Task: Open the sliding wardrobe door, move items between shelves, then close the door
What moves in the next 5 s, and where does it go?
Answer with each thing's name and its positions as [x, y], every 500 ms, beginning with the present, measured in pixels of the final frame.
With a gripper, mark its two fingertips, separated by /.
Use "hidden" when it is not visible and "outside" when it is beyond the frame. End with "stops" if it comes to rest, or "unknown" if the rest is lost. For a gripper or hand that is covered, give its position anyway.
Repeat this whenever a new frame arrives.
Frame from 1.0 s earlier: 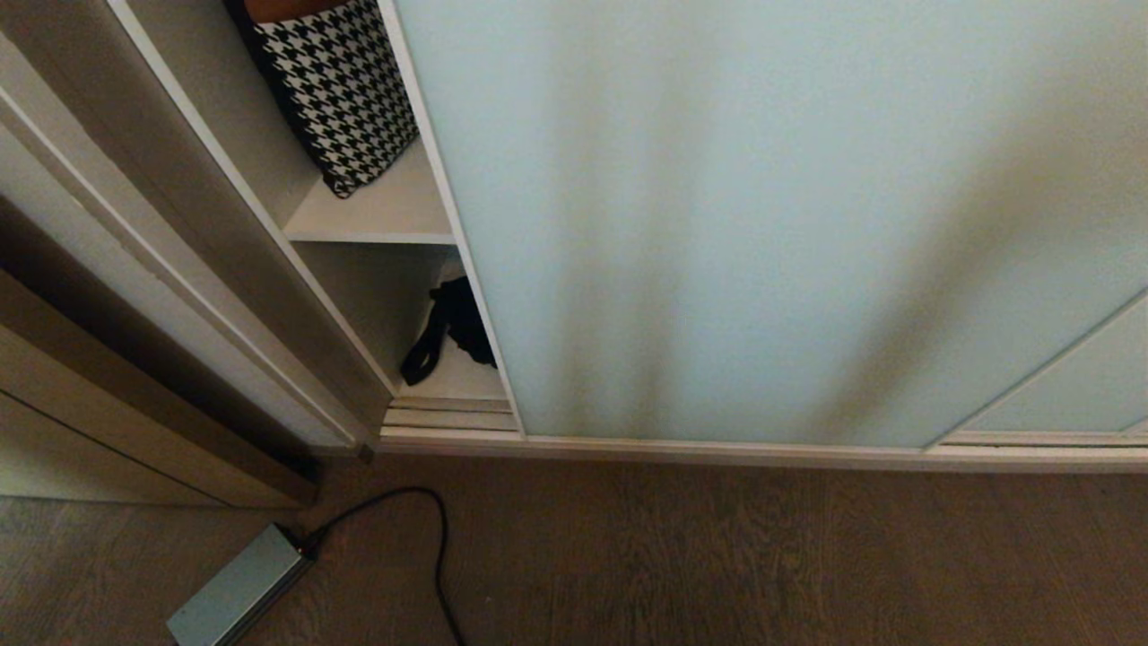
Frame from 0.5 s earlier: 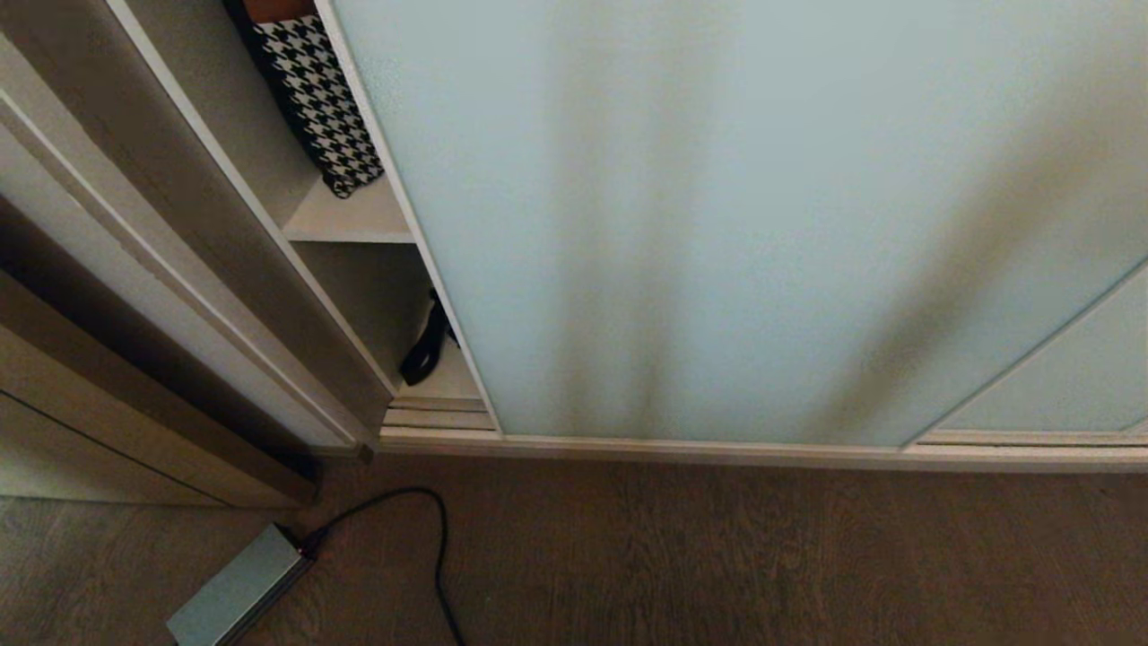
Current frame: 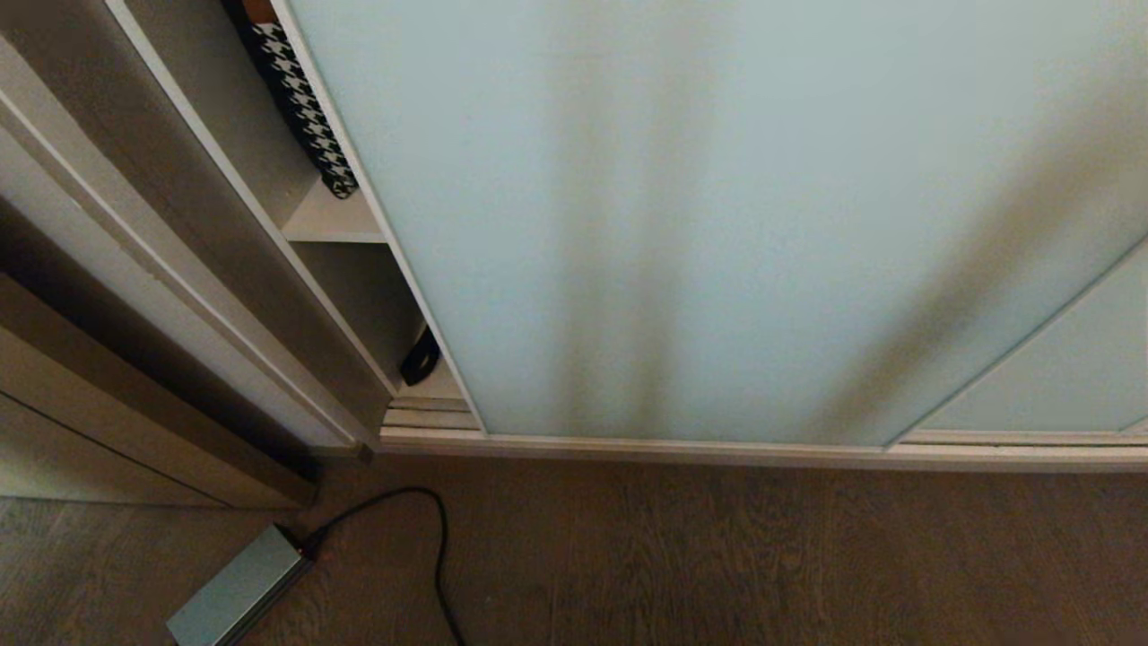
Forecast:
pale blue sliding wardrobe door: [725, 194] [722, 194] [720, 194] [719, 194] [719, 194] [719, 194] [716, 193] [704, 191] [666, 186] [618, 185] [582, 185]
robot gripper: outside outside outside outside outside outside outside [1111, 259]/[1116, 254] [1056, 260]/[1061, 254] [1034, 260]/[1039, 253] [1052, 274]/[1059, 267]

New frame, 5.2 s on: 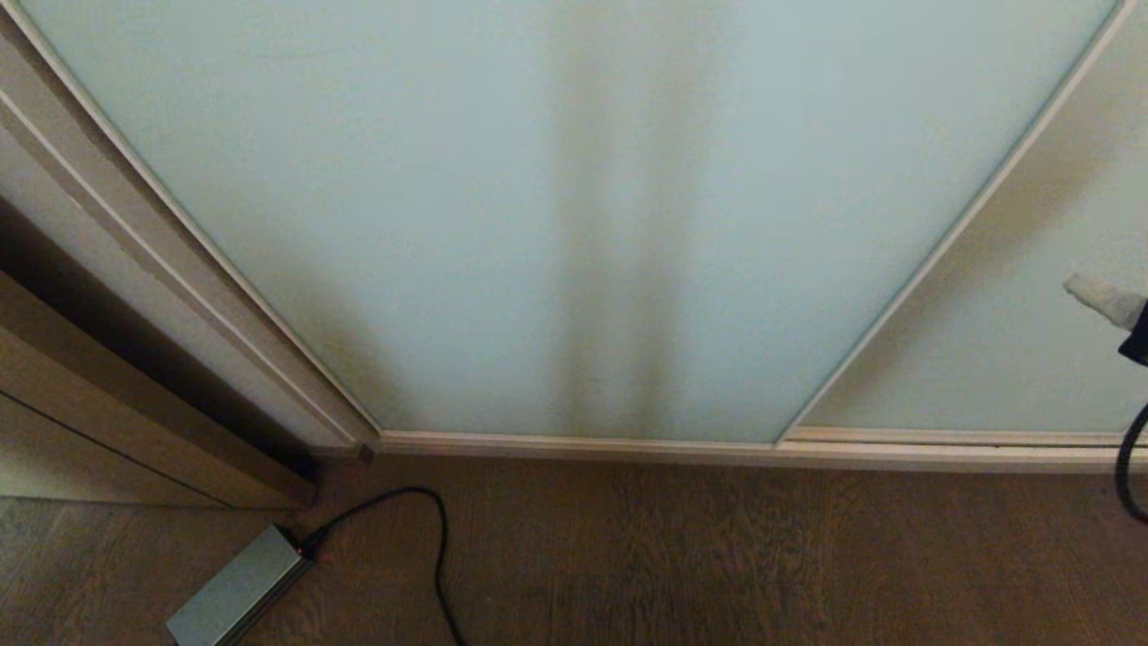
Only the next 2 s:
robot gripper: [1064, 285]/[1071, 278] [1091, 454]/[1098, 447] outside outside outside

